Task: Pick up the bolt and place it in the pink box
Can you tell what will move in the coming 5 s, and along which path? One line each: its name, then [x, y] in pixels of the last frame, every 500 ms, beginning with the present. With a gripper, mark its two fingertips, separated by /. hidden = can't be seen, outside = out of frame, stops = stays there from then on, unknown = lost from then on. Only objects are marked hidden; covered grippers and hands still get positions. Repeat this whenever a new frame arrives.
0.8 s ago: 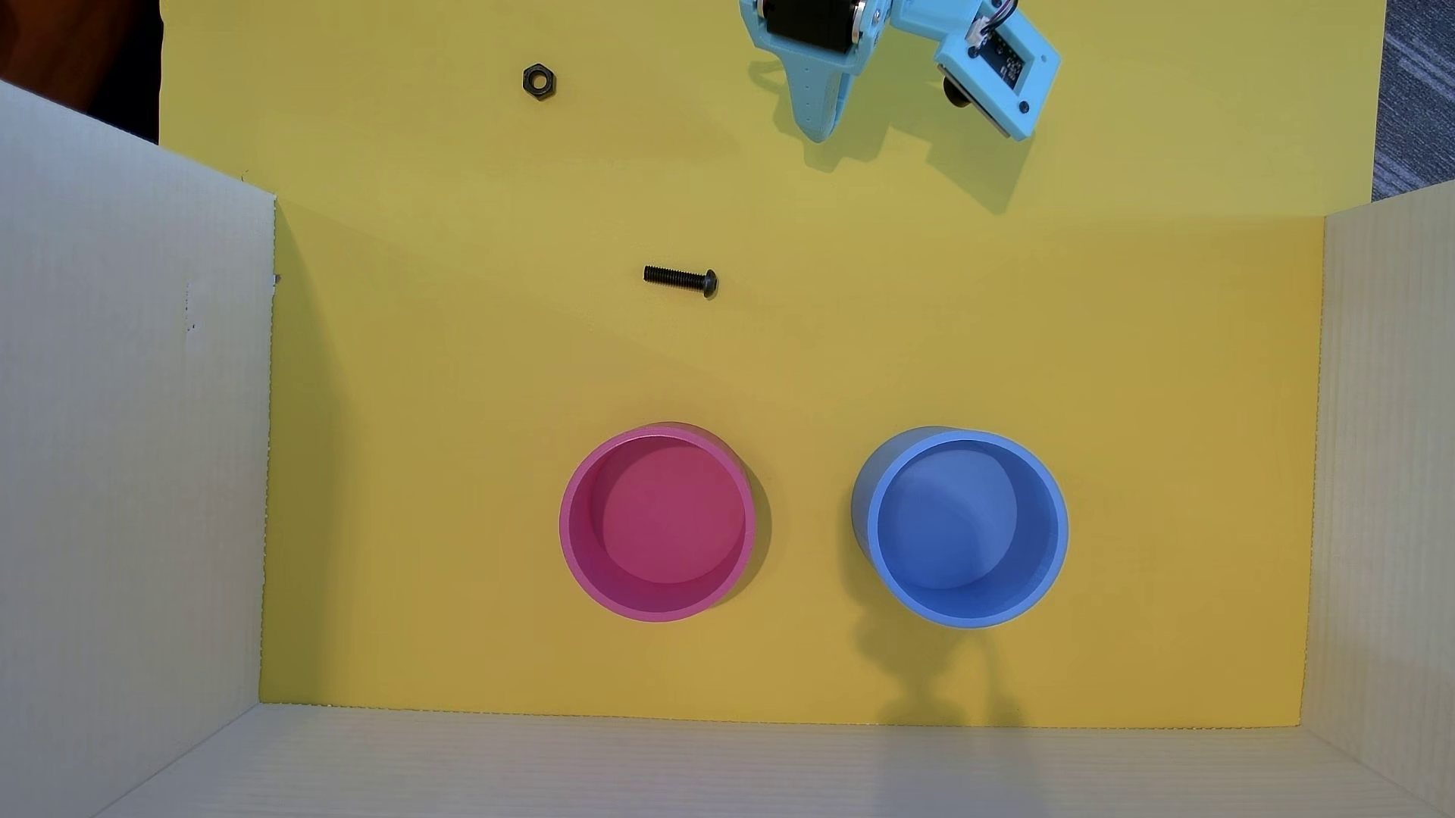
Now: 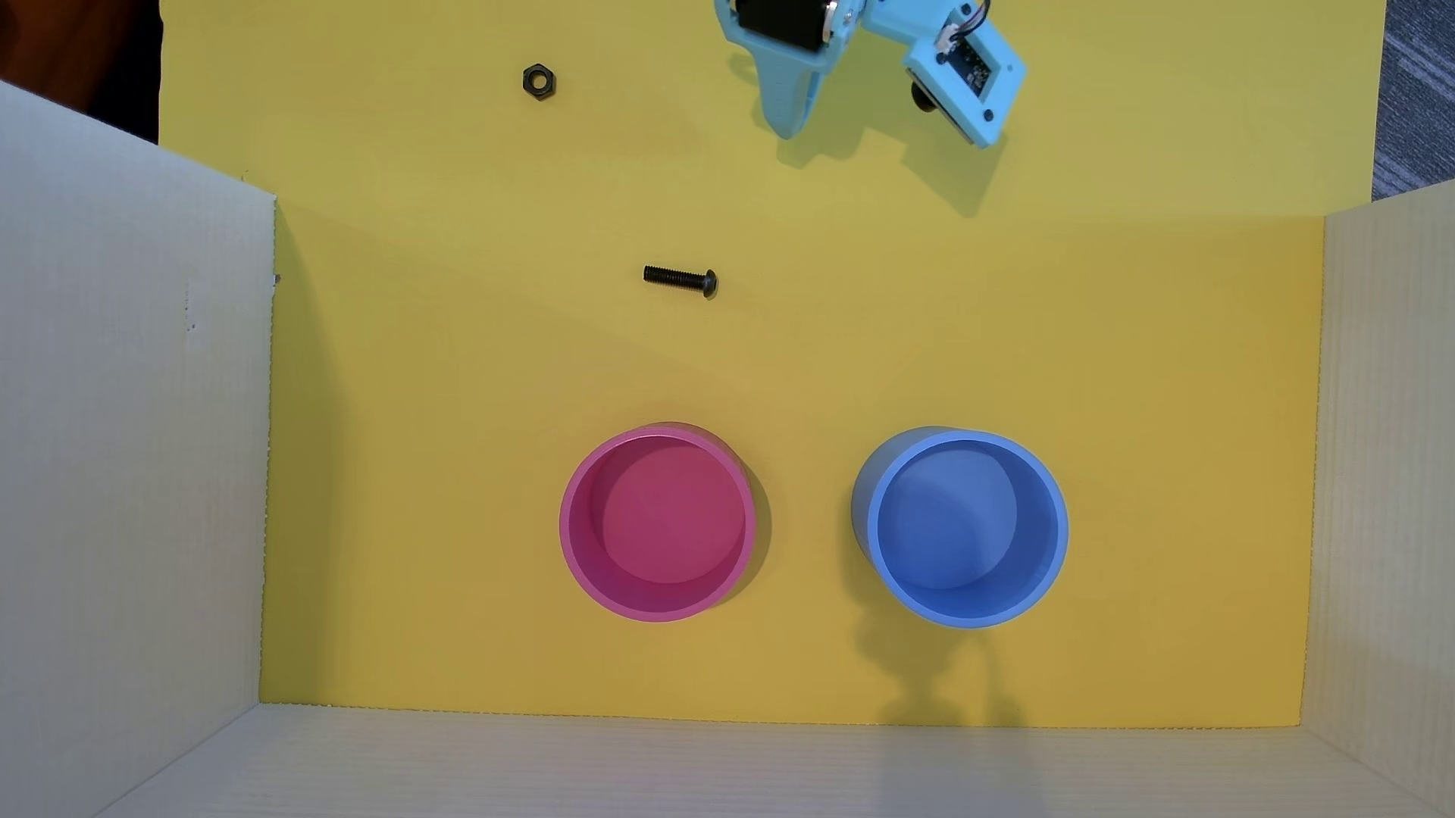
black bolt: [680, 280] [680, 280] [680, 280] [680, 280] [680, 280] [680, 280] [680, 280] [680, 280] [674, 302] [666, 331] [657, 345]
gripper: [780, 126]/[780, 126] [691, 103]/[690, 104] [677, 97]/[676, 98] [648, 140]/[647, 141] [687, 145]/[687, 146] [695, 165]/[695, 168] [693, 186]/[685, 226] [691, 204]/[684, 244] [706, 224]/[700, 264] [696, 252]/[689, 293] [688, 273]/[681, 314]

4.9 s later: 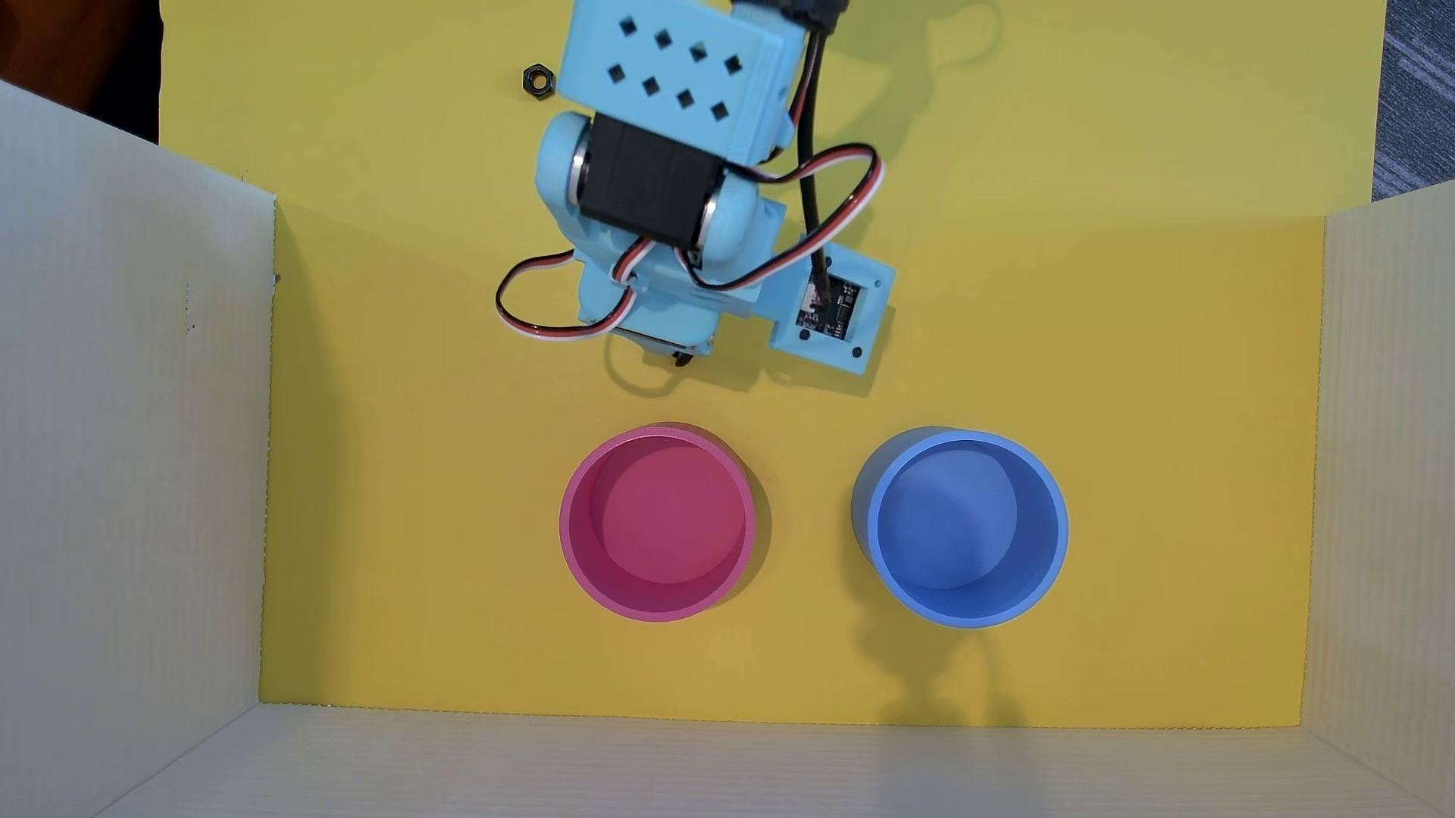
black bolt: [657, 345] hidden hidden hidden hidden hidden hidden hidden [634, 500] [655, 493] [674, 484]
gripper: [689, 273]/[681, 314] [688, 273]/[680, 314] [690, 274]/[682, 313] [687, 282]/[686, 288] [681, 286]/[680, 293] [641, 415]/[640, 422] [705, 478]/[704, 486] [711, 465]/[710, 472] [733, 336]/[733, 338] [757, 207]/[757, 208] [825, 148]/[825, 148]

